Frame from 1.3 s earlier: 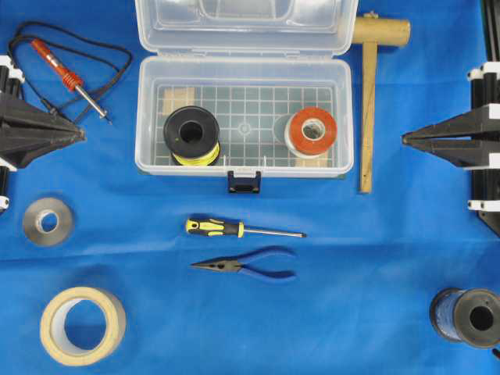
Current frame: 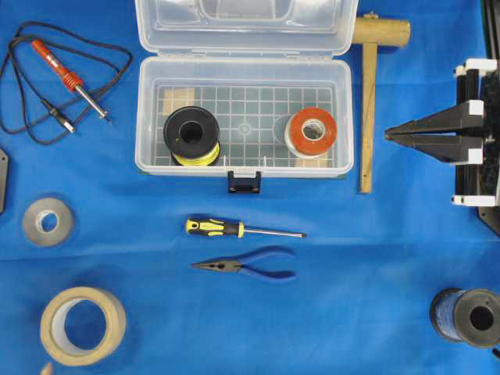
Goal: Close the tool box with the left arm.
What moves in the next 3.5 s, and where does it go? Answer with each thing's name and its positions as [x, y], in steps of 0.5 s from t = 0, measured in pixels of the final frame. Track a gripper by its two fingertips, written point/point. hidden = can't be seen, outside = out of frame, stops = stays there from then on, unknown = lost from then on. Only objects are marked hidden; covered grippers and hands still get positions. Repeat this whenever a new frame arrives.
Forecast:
clear plastic tool box lid: [246, 19] [246, 19] [246, 19] [247, 24] [249, 37] [246, 93] [245, 105] [245, 105]
robot's left gripper: outside outside outside outside [197, 20]/[207, 83] [187, 135]/[187, 197] [165, 125]/[158, 194] [63, 97]/[56, 166]

